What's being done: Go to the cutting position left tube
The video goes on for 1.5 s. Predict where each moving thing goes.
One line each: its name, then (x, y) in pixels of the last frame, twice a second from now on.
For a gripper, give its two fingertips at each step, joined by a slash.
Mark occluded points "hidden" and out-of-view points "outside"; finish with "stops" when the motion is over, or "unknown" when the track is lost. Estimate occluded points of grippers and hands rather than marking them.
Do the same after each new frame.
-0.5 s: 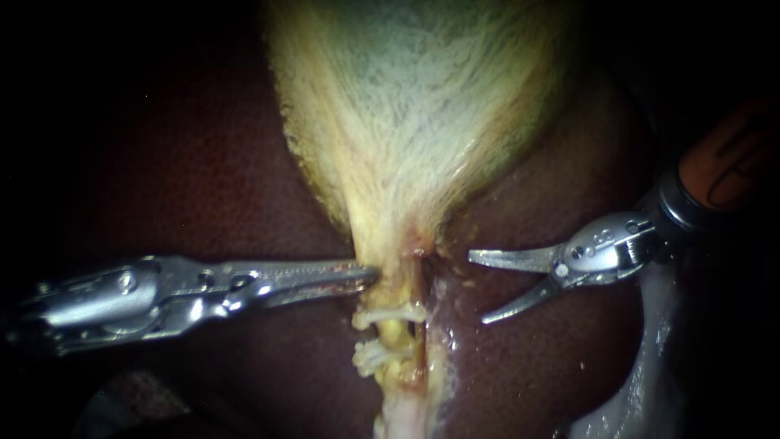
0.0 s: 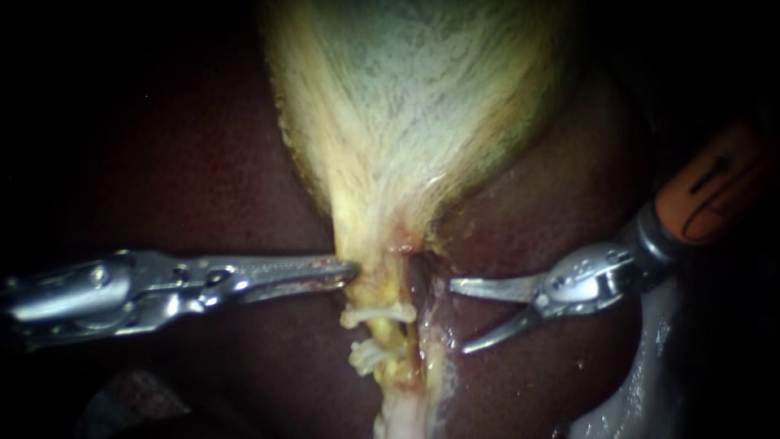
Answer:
yellowish tube with white clips: (384, 326) (363, 318) (363, 324) (356, 331)
left gripper: (358, 267)/(356, 274) (327, 251)/(324, 259) (329, 259)/(327, 267) (331, 262)/(329, 271)
right gripper: (450, 284)/(463, 350) (374, 334)/(383, 395) (371, 316)/(374, 378) (355, 325)/(352, 387)

